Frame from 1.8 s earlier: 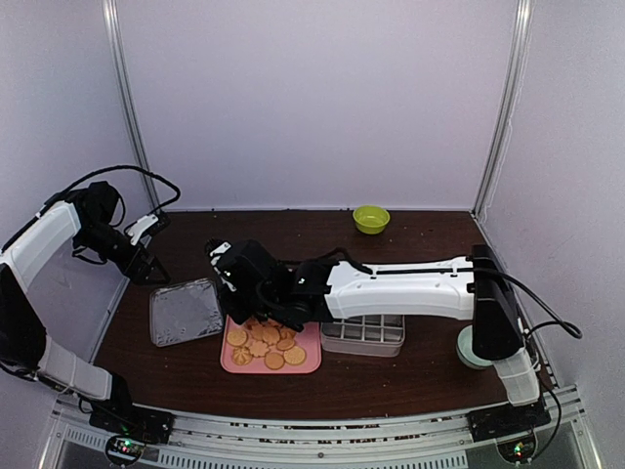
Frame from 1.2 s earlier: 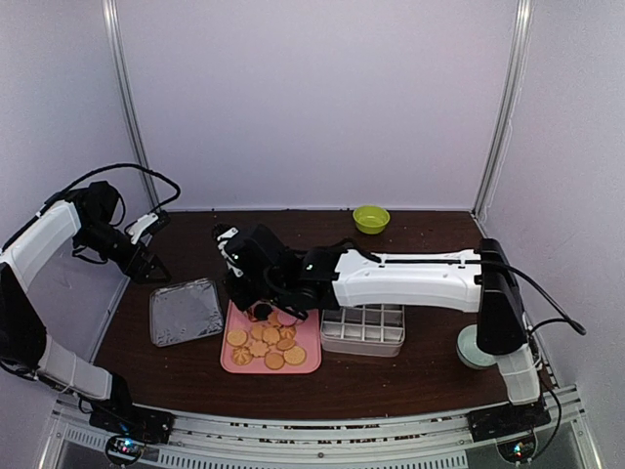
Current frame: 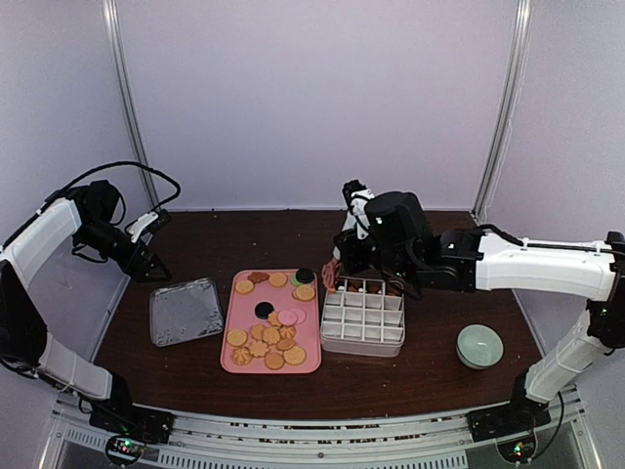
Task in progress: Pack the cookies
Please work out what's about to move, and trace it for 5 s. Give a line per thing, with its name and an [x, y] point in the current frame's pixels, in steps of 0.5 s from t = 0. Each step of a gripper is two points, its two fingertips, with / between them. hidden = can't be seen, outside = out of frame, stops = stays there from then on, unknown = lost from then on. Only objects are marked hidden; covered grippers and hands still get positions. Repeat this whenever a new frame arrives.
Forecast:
white tongs with pink tips: [341, 246] [345, 252] [344, 254] [342, 254] [320, 253] [269, 275] [271, 281] [274, 287] [274, 289] [276, 287] [284, 277]
tan cookie: [330, 284] [334, 291] [333, 296] [332, 300] [332, 302] hidden hidden hidden hidden hidden hidden
pink round cookie: [287, 318] [287, 318] [287, 318] [287, 318] [287, 318] [287, 318] [287, 318] [288, 318] [288, 318] [290, 315] [298, 305]
robot's right gripper: [336, 239]/[346, 237] [341, 246]/[351, 243] [339, 250]/[348, 248] [337, 251]/[350, 248] [313, 240]/[326, 236] [263, 272]/[275, 266] [262, 277]/[275, 270] [266, 285]/[278, 277] [264, 290]/[277, 281] [266, 285]/[277, 278] [273, 268]/[283, 261]

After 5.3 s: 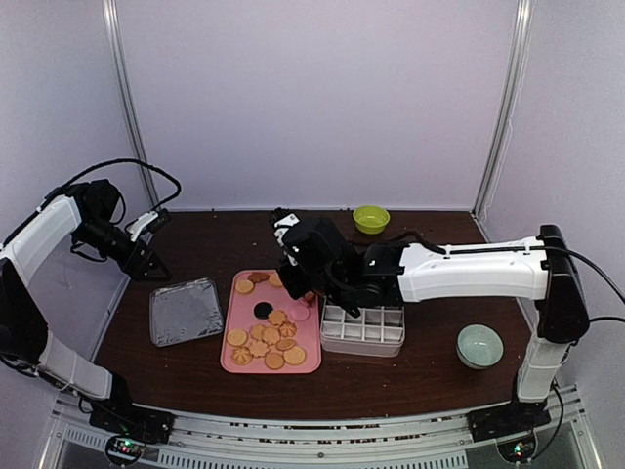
white tongs with pink tips: [294, 267] [333, 229] [354, 253] [357, 264] [343, 268] [312, 273] [285, 278] [286, 283] [289, 282] [297, 270] [304, 258]
pink round cookie: [308, 296] [324, 265] [349, 288] [354, 299] [353, 301] hidden hidden hidden hidden hidden [353, 303]
pink round cookie: [300, 313] [300, 313] [300, 313] [300, 313] [300, 313] [300, 313] [300, 313] [300, 313] [300, 311] [303, 302] [307, 293]
robot's right gripper: [284, 261]/[293, 256] [326, 222]/[336, 217] [353, 249]/[362, 245] [349, 259]/[358, 255] [344, 257]/[357, 251] [306, 244]/[319, 237] [277, 274]/[289, 267] [277, 276]/[291, 268] [282, 277]/[297, 270] [286, 276]/[297, 271] [294, 265]/[301, 262]

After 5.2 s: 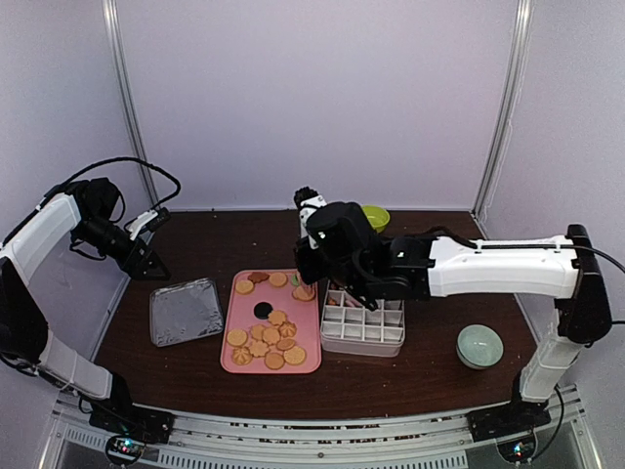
white tongs with pink tips: [307, 254] [359, 255] [374, 265] [368, 259] [358, 248] [277, 280] [260, 284] [263, 286] [267, 287] [273, 264] [361, 263]
pink round cookie: [308, 289] [356, 289] [372, 299] [372, 302] [371, 304] hidden hidden hidden hidden [371, 304] [371, 304]
tan flower-shaped cookie: [277, 318] [277, 318] [277, 318] [277, 318] [277, 318] [277, 318] [277, 318] [277, 318] [277, 319] [278, 298] [362, 297]
robot's right gripper: [301, 243]/[309, 240] [363, 245]/[371, 243] [371, 260]/[378, 257] [369, 260]/[383, 255] [354, 246]/[366, 241] [271, 272]/[283, 265] [249, 275]/[263, 267] [257, 278]/[272, 270] [262, 279]/[271, 275] [265, 256]/[275, 252] [364, 242]/[374, 239]

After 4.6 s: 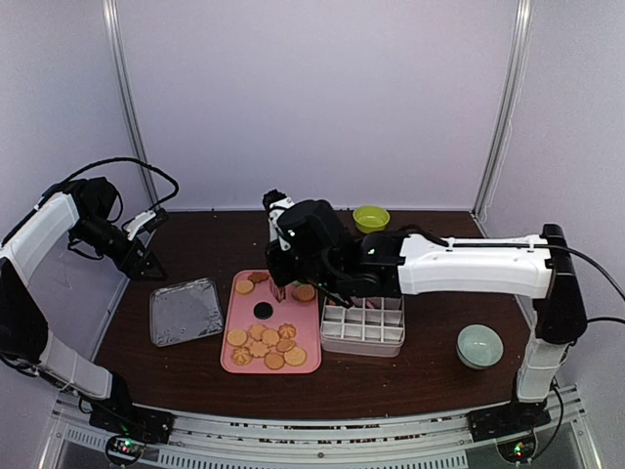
white tongs with pink tips: [274, 258] [374, 264] [395, 266] [395, 268] [393, 262] [323, 274] [259, 291] [248, 304] [252, 305] [260, 299] [270, 288]
tan flower-shaped cookie: [278, 293] [375, 297] [395, 299] [395, 302] [392, 305] hidden hidden hidden hidden hidden hidden
tan flower-shaped cookie: [258, 332] [258, 332] [258, 332] [258, 332] [258, 332] [258, 332] [258, 332] [258, 332] [261, 330] [267, 325] [271, 318]
tan round cookie: [270, 337] [270, 337] [270, 337] [270, 337] [270, 337] [270, 337] [270, 337] [270, 337] [272, 336] [277, 331] [282, 322]
tan swirl cookie: [287, 331] [287, 331] [287, 331] [287, 331] [287, 331] [287, 331] [287, 331] [287, 331] [288, 331] [292, 328] [298, 324]
robot's right gripper: [270, 249]/[280, 244] [376, 248]/[385, 245] [392, 258]/[401, 254] [390, 259]/[400, 255] [388, 259]/[399, 254] [331, 232]/[343, 227] [246, 288]/[256, 281] [242, 297]/[255, 288] [241, 302]/[256, 291] [256, 287]/[268, 280] [262, 279]/[272, 273]

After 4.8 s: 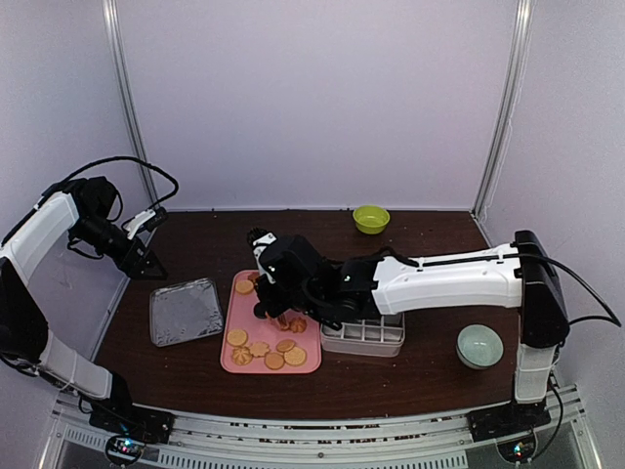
white tongs with pink tips: [268, 291] [273, 283] [316, 256] [343, 261] [346, 261] [351, 260] [347, 268] [340, 270] [298, 281] [280, 300] [277, 305]
tan round cookie: [282, 323] [281, 320] [311, 296] [335, 301] [336, 302] [336, 302] [334, 311] [333, 317] [333, 317] hidden hidden
robot's right gripper: [260, 283]/[271, 276] [267, 270]/[277, 264] [298, 252]/[307, 248] [337, 252]/[347, 248] [338, 251]/[348, 248] [346, 253]/[355, 250] [339, 263]/[348, 260] [334, 262]/[346, 258] [296, 267]/[309, 261] [271, 299]/[286, 291] [269, 305]/[284, 296]

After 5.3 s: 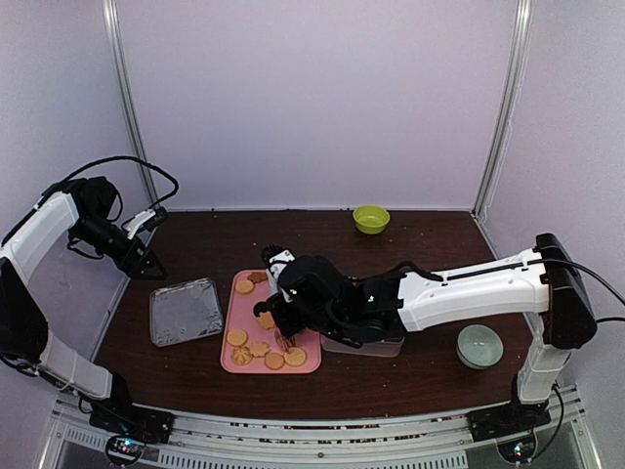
white tongs with pink tips: [276, 307] [280, 292] [318, 262] [352, 275] [360, 278] [356, 275] [335, 252] [269, 273] [254, 283] stops
tan round cookie: [285, 344] [287, 329] [315, 301] [350, 313] [359, 318] [356, 319] stops
robot's right gripper: [269, 303]/[281, 296] [269, 288]/[278, 283] [323, 246]/[333, 242] [358, 273]/[367, 269] [353, 271]/[362, 267] [349, 271]/[362, 265] [330, 243]/[342, 238] [251, 268]/[264, 261] [247, 277]/[260, 269] stops

